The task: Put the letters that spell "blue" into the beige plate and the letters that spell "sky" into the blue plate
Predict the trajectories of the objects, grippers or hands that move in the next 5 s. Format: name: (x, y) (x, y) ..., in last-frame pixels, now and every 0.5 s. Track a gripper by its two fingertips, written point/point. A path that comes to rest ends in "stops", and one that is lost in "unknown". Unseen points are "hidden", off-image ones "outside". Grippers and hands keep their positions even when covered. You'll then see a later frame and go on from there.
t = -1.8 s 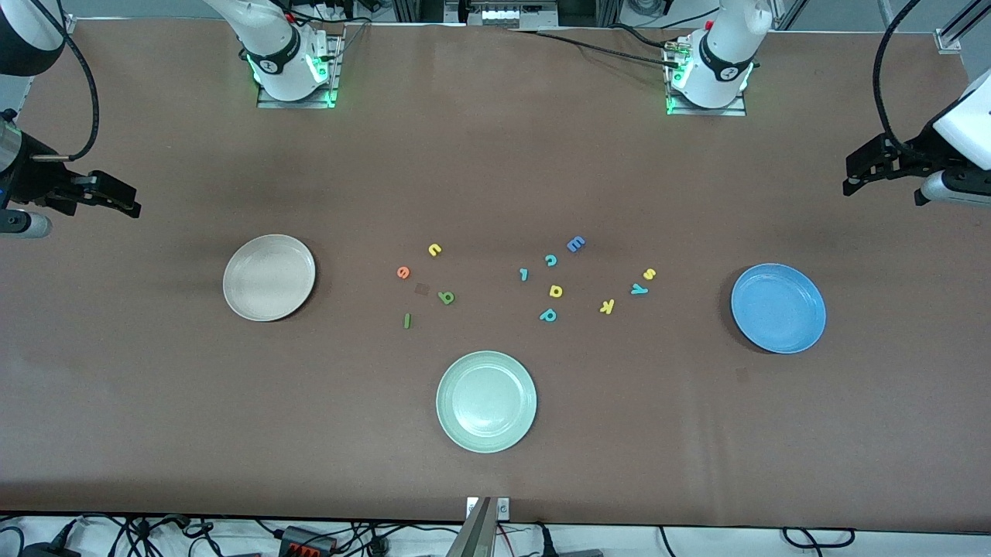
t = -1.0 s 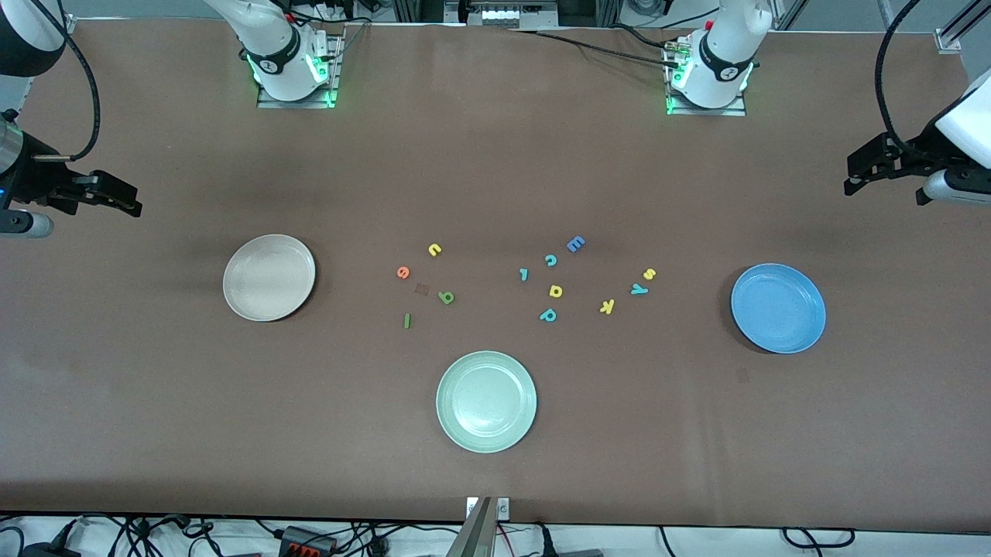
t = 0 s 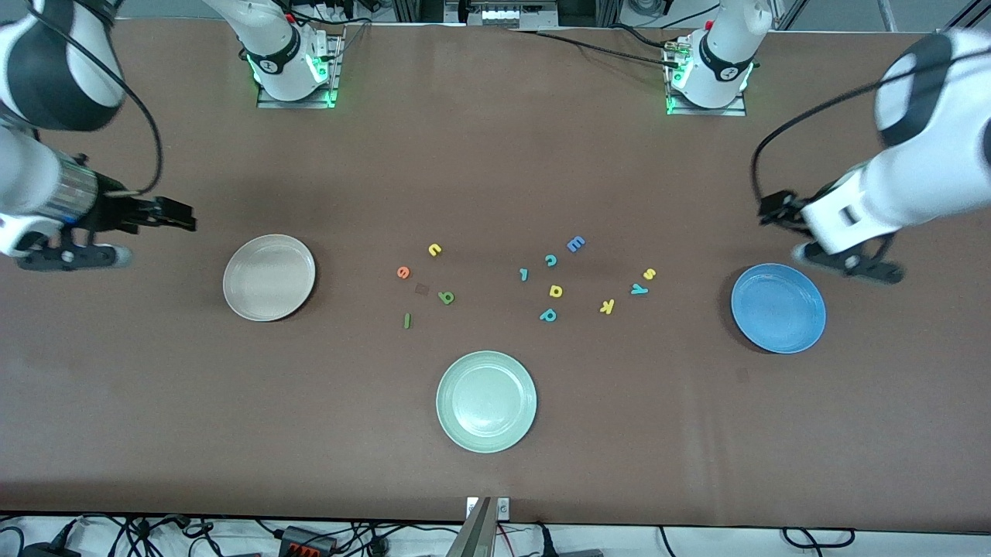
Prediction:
robot's left gripper: (762, 222)/(816, 236) (659, 274)/(705, 286) (607, 292)/(649, 302) (595, 298)/(634, 311) (595, 303)/(622, 312) (603, 307)/(613, 310) (644, 298)/(655, 300) (738, 296)/(749, 298) (754, 297)/(765, 298) (741, 295)/(767, 299) (701, 293)/(742, 300)
robot's right gripper: (142, 230)/(194, 227) (250, 265)/(297, 254) (310, 288)/(352, 274) (347, 306)/(387, 293) (376, 315)/(413, 310) (395, 315)/(418, 314) (399, 319)/(412, 318) (398, 320)/(411, 320) (396, 324)/(400, 324) (342, 311)/(346, 312) (299, 282)/(303, 282)

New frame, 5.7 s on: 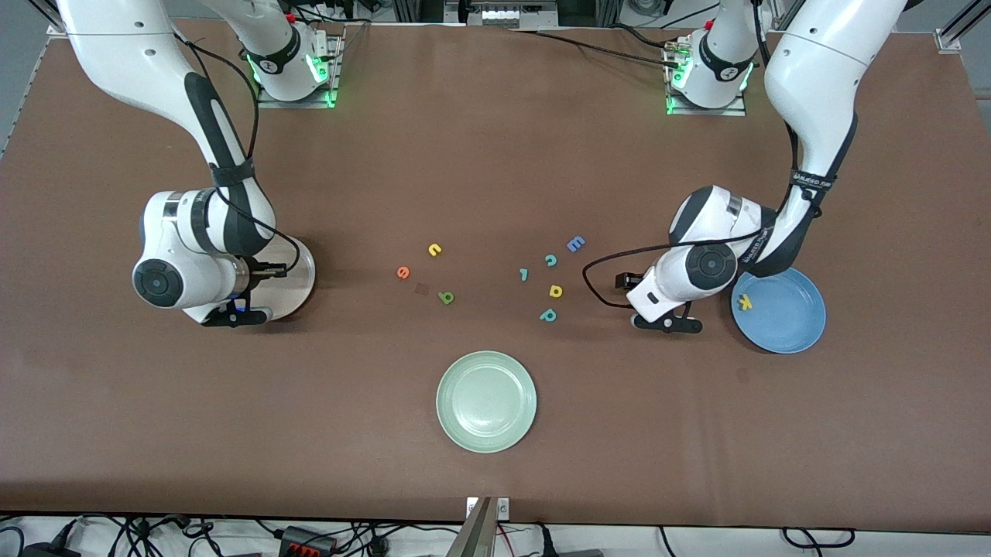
robot's left gripper: (626, 285)/(667, 289) (623, 288)/(662, 291) (632, 289)/(661, 293) (633, 288)/(660, 292) (636, 288)/(652, 290) (642, 289)/(657, 291) (713, 289)/(730, 291) (774, 294)/(789, 297) (756, 288)/(788, 297) (687, 276)/(726, 294) (647, 258)/(678, 284)
robot's right gripper: (267, 269)/(277, 269) (306, 279)/(345, 272) (369, 271)/(409, 266) (376, 271)/(413, 278) (389, 263)/(421, 275) (393, 268)/(415, 276) (397, 272)/(408, 276) (381, 284)/(393, 288) (295, 283)/(307, 285) (288, 265)/(302, 267) (296, 268)/(334, 270)

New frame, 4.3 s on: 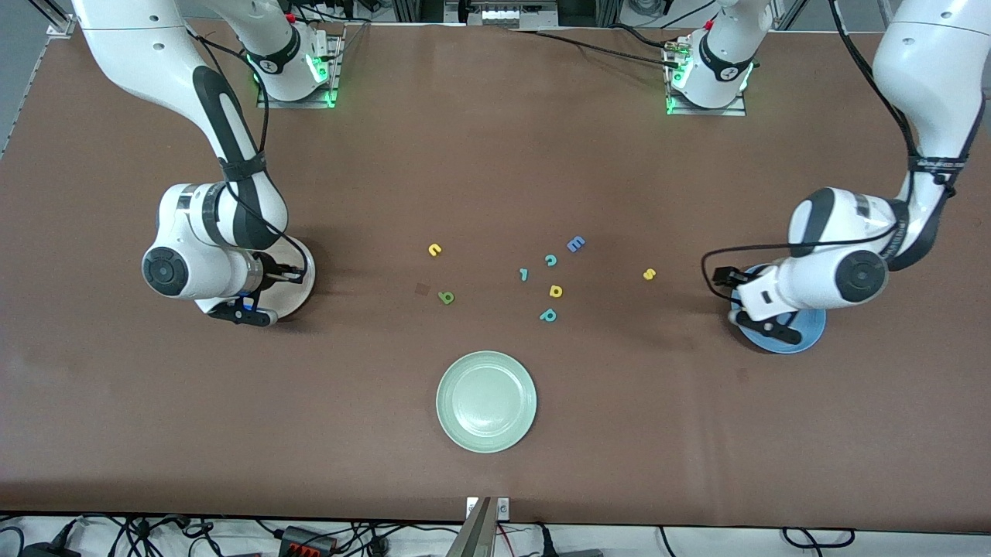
robot's left gripper: (717, 281)/(756, 296) (660, 262)/(694, 286) (646, 257)/(676, 284) (637, 257)/(659, 280) (644, 269)/(652, 276) (660, 273)/(667, 279) (725, 281)/(734, 288) (781, 304)/(789, 311) (776, 310)/(784, 317) (776, 309)/(787, 320) (773, 301)/(805, 331)
robot's right gripper: (287, 271)/(299, 273) (282, 265)/(307, 270) (355, 265)/(395, 260) (413, 260)/(450, 248) (428, 261)/(453, 252) (427, 258)/(451, 250) (425, 255)/(449, 246) (427, 254)/(444, 248) (428, 254)/(440, 250) (409, 272)/(422, 269) (318, 297)/(332, 297)

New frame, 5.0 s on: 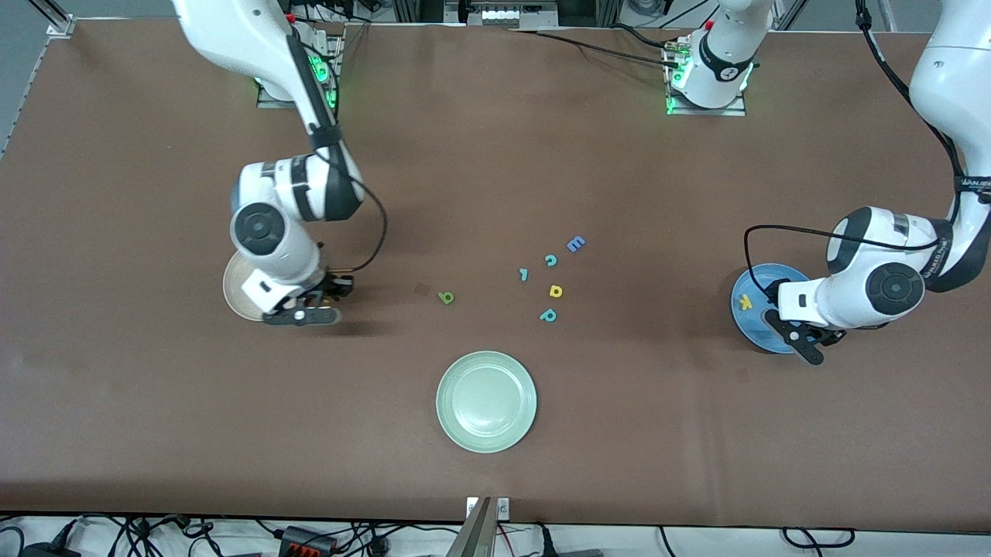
robot's left gripper: (773, 301)/(804, 331) (788, 284)/(832, 313) (801, 260)/(859, 278) (833, 245)/(898, 252) (837, 216)/(902, 215) (843, 206)/(907, 203) (847, 214)/(911, 212) stops
robot's right gripper: (322, 297)/(336, 297) (263, 281)/(276, 283) (245, 275)/(268, 278) (289, 300)/(332, 295) (381, 302)/(421, 284) (426, 306)/(461, 284) (430, 311)/(460, 289) (436, 306)/(462, 287) (437, 303)/(458, 287) (441, 300)/(455, 289) (442, 299)/(452, 292)

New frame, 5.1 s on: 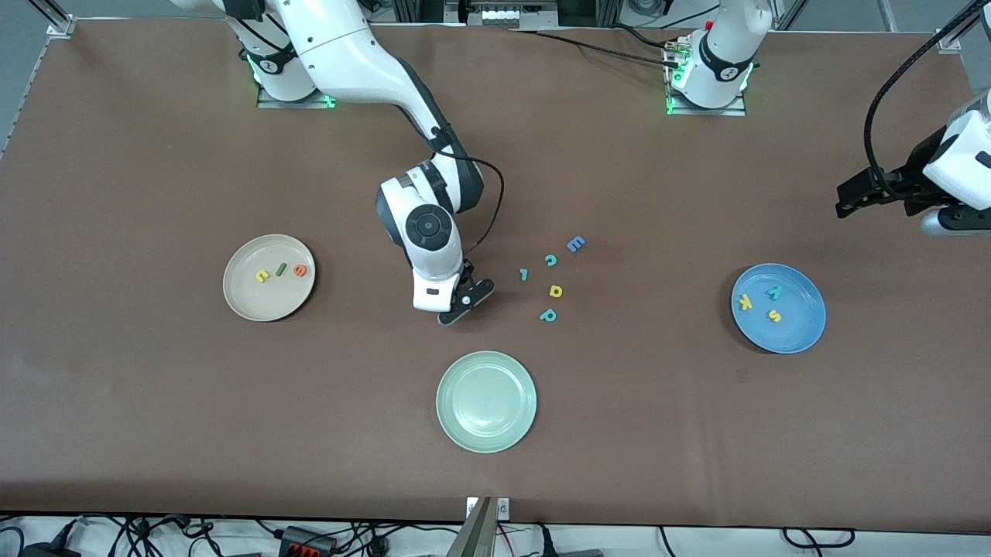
robot's right gripper: (442, 299)/(451, 293) (387, 308)/(398, 304) (284, 285)/(296, 284) (255, 256)/(270, 256) (228, 265)/(272, 266) (170, 284)/(220, 287) (111, 283)/(168, 288) (62, 270)/(120, 272) (26, 244)/(88, 248) (26, 232)/(88, 236) (48, 209)/(107, 212)

